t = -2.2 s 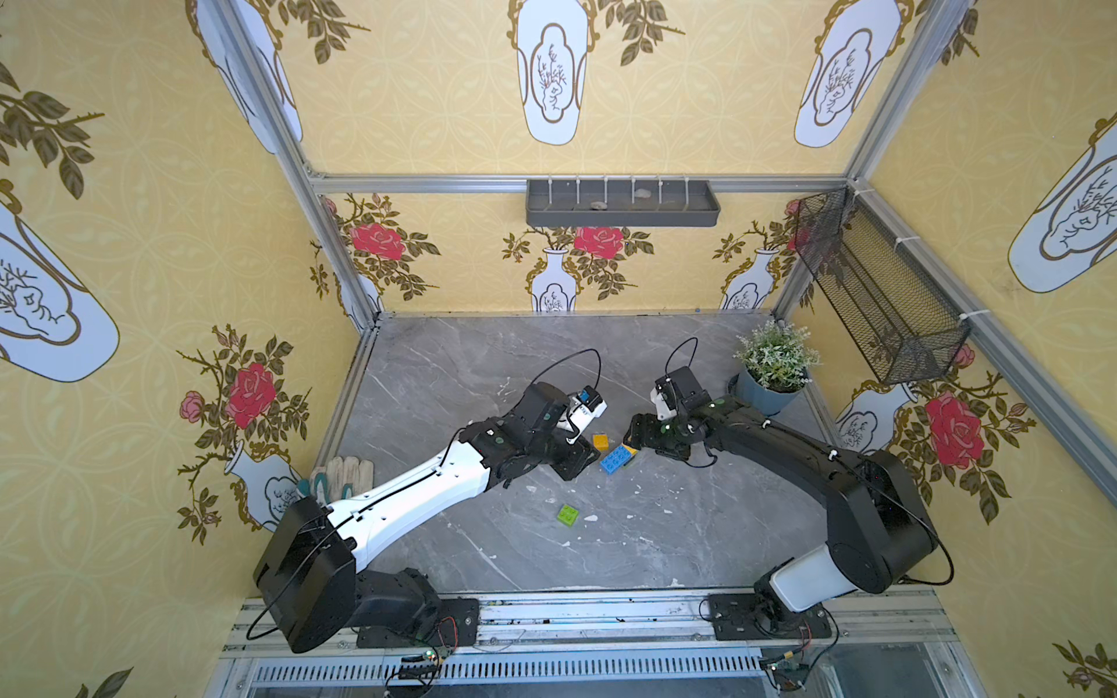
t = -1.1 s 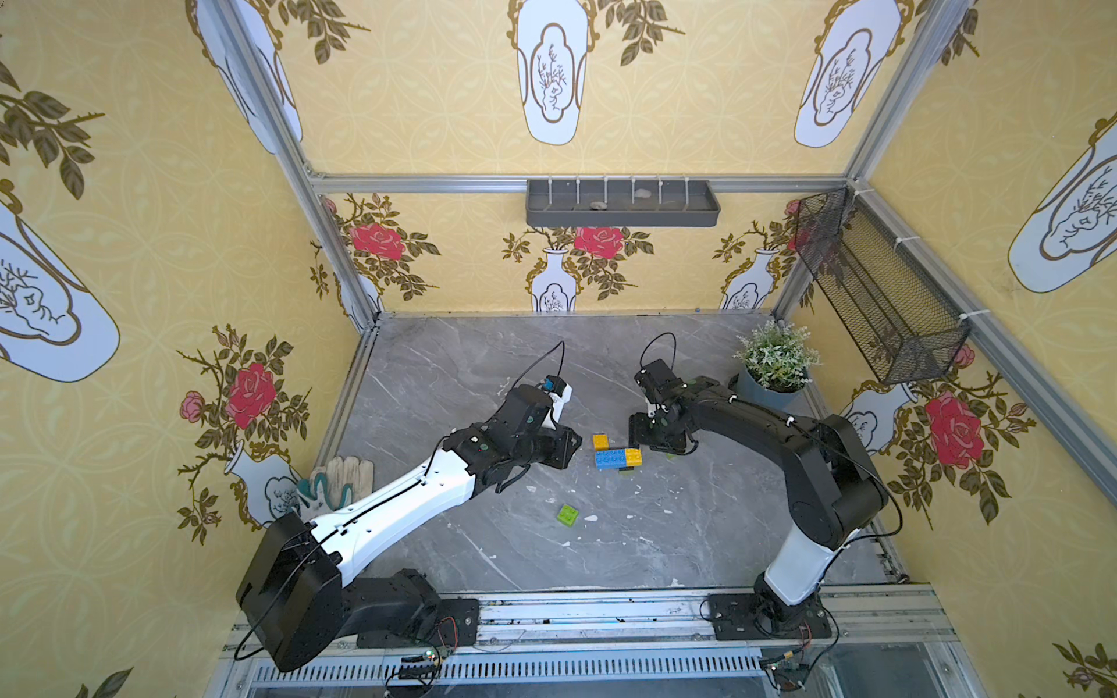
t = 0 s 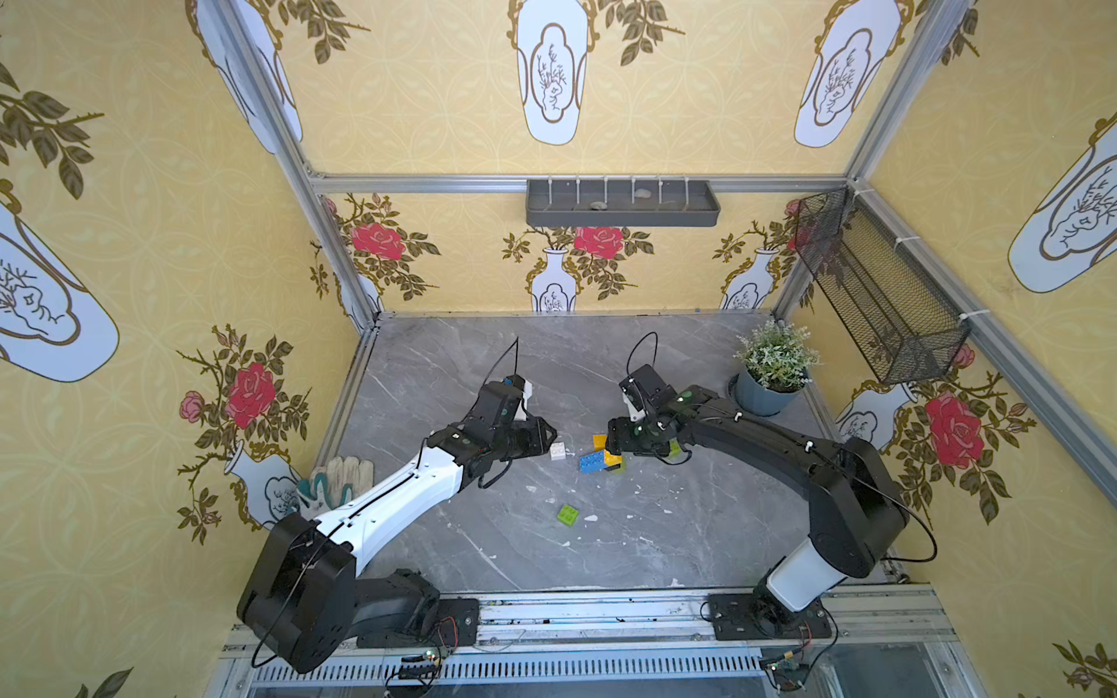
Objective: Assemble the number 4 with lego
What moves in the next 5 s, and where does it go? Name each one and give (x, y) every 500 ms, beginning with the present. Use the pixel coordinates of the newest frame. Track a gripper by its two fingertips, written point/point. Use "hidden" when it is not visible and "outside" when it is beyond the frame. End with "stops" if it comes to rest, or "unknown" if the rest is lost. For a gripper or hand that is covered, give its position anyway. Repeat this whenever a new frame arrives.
blue and yellow lego assembly: (600, 459) (600, 459) (613, 459) (621, 459) (626, 459) (618, 462) (603, 466) (606, 465) (600, 465) (592, 466) (588, 466)
robot's left gripper: (544, 436)/(556, 434) (552, 438)/(568, 433) (555, 435)/(571, 431) (557, 434)/(572, 430) (556, 434)/(572, 431) (554, 435)/(569, 431) (549, 441)/(565, 437) (553, 449)/(570, 444) (562, 450)/(577, 444) stops
robot's right gripper: (606, 446)/(636, 448) (610, 453)/(640, 455) (622, 455)/(650, 461) (634, 456)/(653, 462) (637, 455)/(645, 458) (633, 456)/(639, 460) (618, 465)/(622, 469) (621, 464)/(625, 470) (623, 463)/(629, 471) (623, 456)/(632, 466) (606, 450)/(620, 457)

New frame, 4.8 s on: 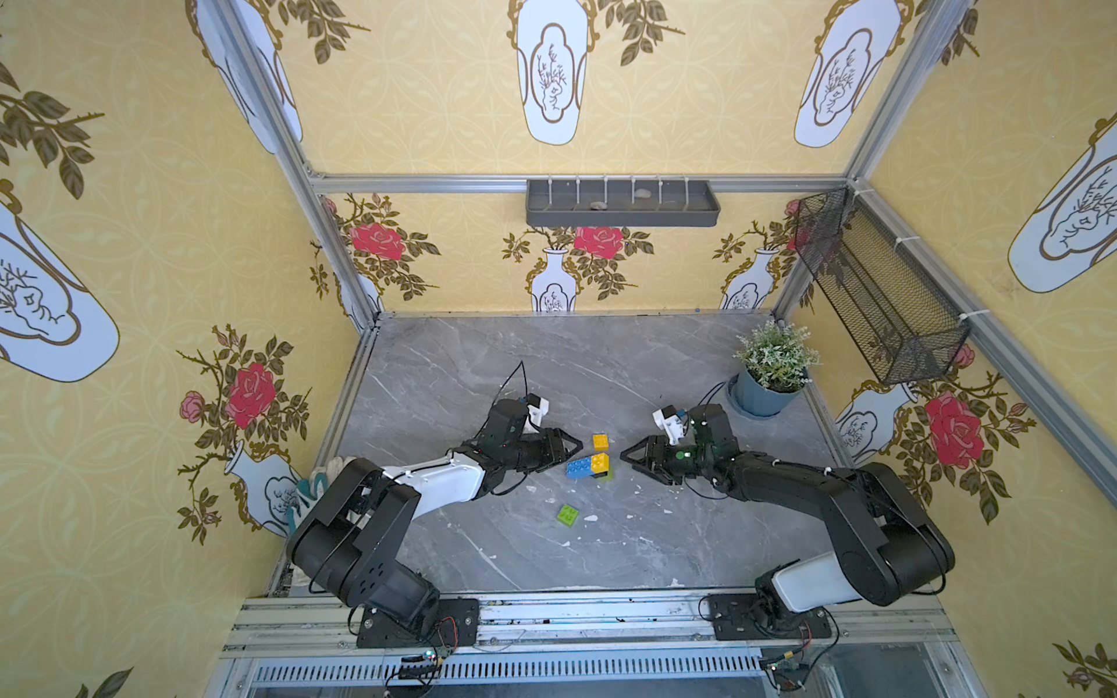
robot's right gripper: (620, 455)/(631, 464) (604, 456)/(618, 462) (599, 458)/(613, 464) (598, 460)/(608, 464) (605, 460)/(610, 463) (618, 460)/(621, 464) (620, 463)/(622, 467) (621, 465)/(624, 470) (622, 461)/(627, 469) (624, 457)/(632, 466) (622, 452)/(632, 461)

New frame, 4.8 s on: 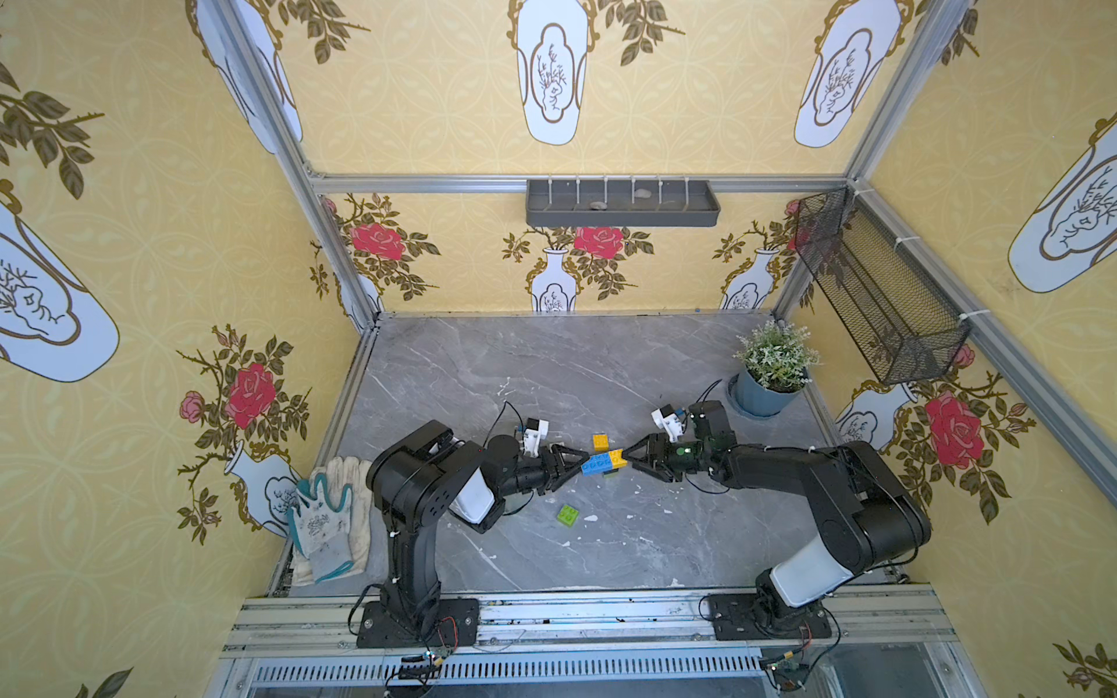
robot's left gripper: (581, 467)/(588, 457) (578, 465)/(585, 456) (559, 420)/(570, 414) (502, 419)/(503, 419) (514, 432)/(515, 431) (524, 437)/(528, 436) (533, 455)/(551, 450) (554, 461)/(569, 454) stops
robot's right gripper: (622, 454)/(632, 463) (641, 428)/(662, 438) (661, 449)/(688, 453) (661, 451)/(683, 452) (662, 448)/(681, 449) (662, 446)/(675, 446) (654, 438)/(667, 438) (613, 450)/(626, 448) (605, 456)/(617, 452) stops

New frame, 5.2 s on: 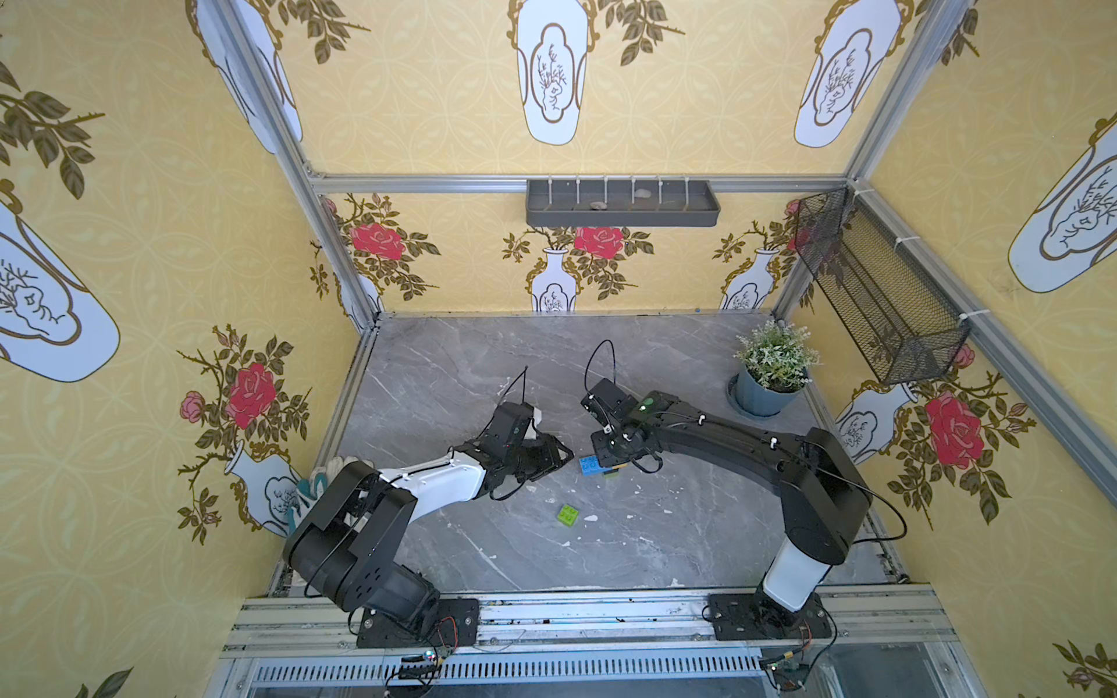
robot's left gripper: (560, 462)/(572, 455) (562, 461)/(574, 455) (563, 461)/(575, 454) (563, 461)/(575, 454) (564, 460)/(576, 454) (565, 462)/(577, 455) (567, 462)/(579, 456) (569, 462)/(581, 456) (571, 459)/(583, 453) (572, 458)/(584, 452) (549, 418)/(566, 412)
robot's right gripper: (604, 454)/(616, 450) (604, 452)/(616, 449) (604, 451)/(616, 448) (601, 453)/(614, 450) (602, 455)/(615, 452) (602, 453)/(615, 450) (603, 455)/(616, 452) (602, 453)/(615, 449) (602, 455)/(624, 450) (600, 455)/(625, 449) (609, 440)/(640, 437)

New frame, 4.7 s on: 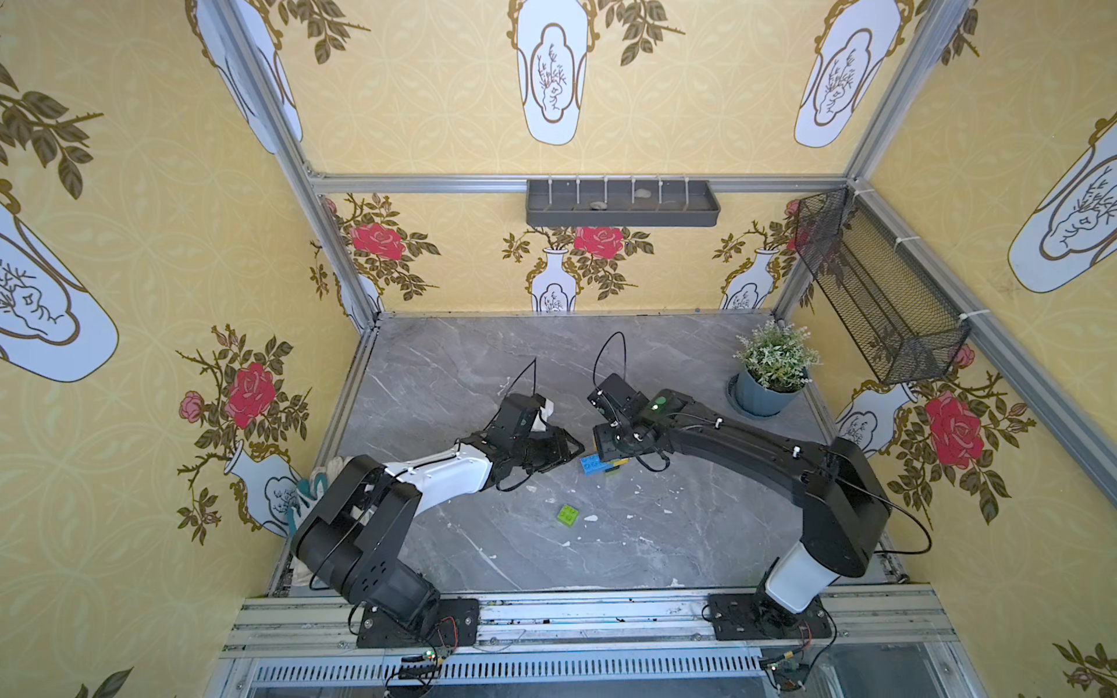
robot's left gripper: (571, 454)/(583, 449) (532, 414)/(551, 409) (506, 433)/(527, 427) (505, 446)/(525, 441) (504, 457)/(524, 451) (513, 457)/(531, 450) (518, 455)/(536, 449) (526, 462)/(543, 454) (548, 456)/(561, 446) (557, 454)/(569, 445) (560, 457)/(572, 449)
robot's right gripper: (600, 446)/(627, 441) (606, 463)/(639, 461) (578, 495)/(615, 494) (561, 514)/(594, 514) (560, 506)/(592, 507) (571, 517)/(593, 516) (574, 514)/(587, 513) (572, 494)/(585, 490) (613, 438)/(625, 435) (612, 448)/(623, 444) (606, 448)/(618, 443)

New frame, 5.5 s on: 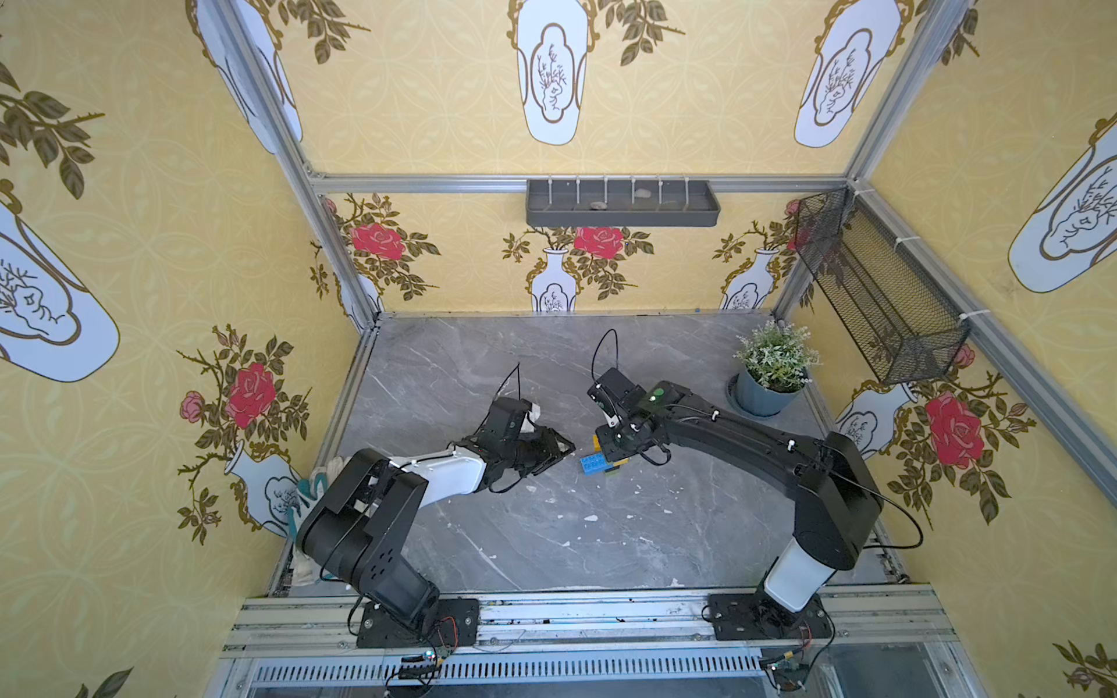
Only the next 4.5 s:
robot's left gripper: (563, 456)/(574, 448) (563, 458)/(575, 450) (564, 457)/(575, 449) (551, 435)/(568, 425) (540, 444)/(557, 436) (546, 450)/(566, 442) (549, 451)/(568, 445) (550, 453)/(564, 450) (557, 449)/(568, 447) (568, 457)/(579, 455)

